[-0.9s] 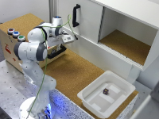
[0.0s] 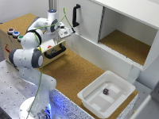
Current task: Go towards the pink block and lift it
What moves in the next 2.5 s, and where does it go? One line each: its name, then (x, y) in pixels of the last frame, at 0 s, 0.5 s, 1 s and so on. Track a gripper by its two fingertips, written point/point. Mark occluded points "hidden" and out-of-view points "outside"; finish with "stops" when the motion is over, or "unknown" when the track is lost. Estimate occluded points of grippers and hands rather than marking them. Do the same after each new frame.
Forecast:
gripper: (57, 40)/(57, 40) (56, 36)/(49, 39) (50, 36)/(43, 39) (48, 39)/(42, 43) (51, 41)/(45, 45) (53, 42)/(48, 46)

